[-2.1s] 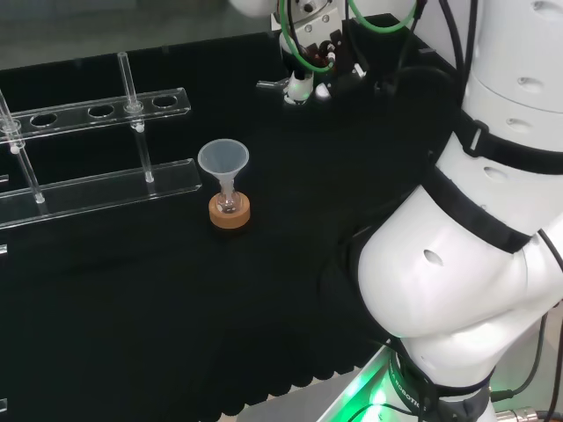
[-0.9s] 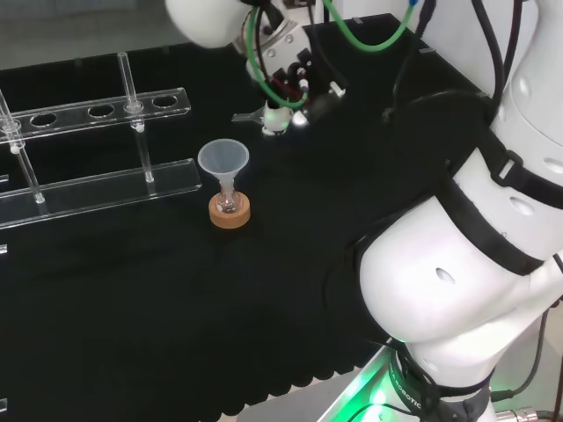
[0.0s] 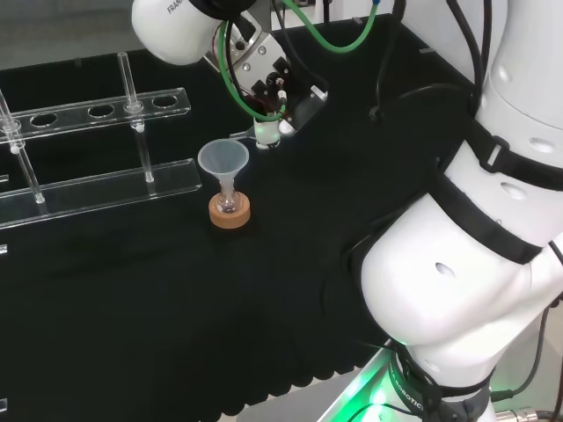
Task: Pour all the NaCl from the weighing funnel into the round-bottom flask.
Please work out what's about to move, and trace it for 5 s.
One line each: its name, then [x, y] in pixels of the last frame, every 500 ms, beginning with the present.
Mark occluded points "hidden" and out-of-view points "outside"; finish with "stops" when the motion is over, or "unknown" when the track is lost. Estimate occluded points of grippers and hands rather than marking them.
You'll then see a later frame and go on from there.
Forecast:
clear glass weighing funnel: [259, 132] [257, 135] [257, 134] [257, 134] [258, 134] [248, 132] [256, 134] stops

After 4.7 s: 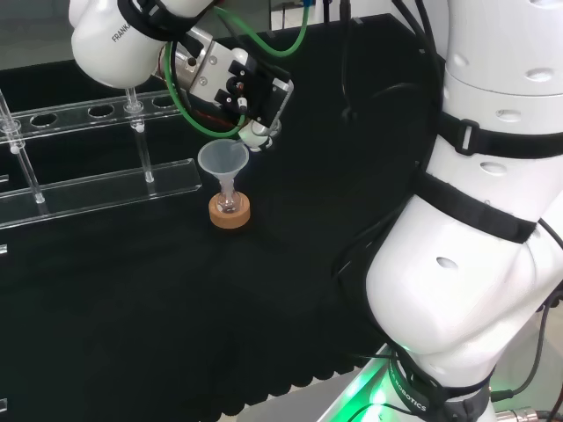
clear glass weighing funnel: [255, 134] [256, 134] [254, 134] [252, 133] [252, 132] [251, 131] [249, 131] [247, 130] stops
robot's hand: [275, 137] [275, 136] [273, 134] [271, 131] [272, 131] [268, 129] [264, 129] [262, 127] [260, 123] stops

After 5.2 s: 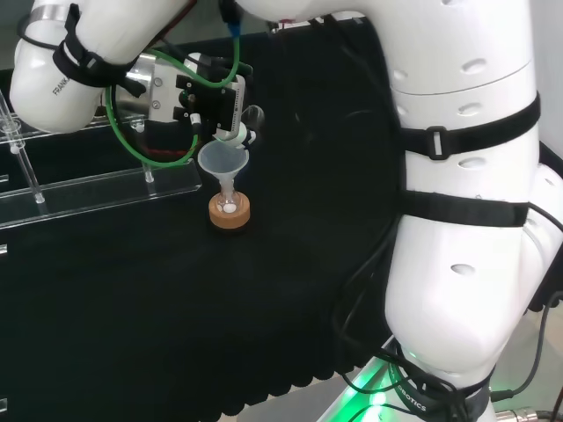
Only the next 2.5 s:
clear glass weighing funnel: [245, 127] [246, 127] [248, 126] [252, 123] [256, 119] [256, 113]
robot's hand: [260, 122] [263, 126] [266, 127] [272, 128] stops

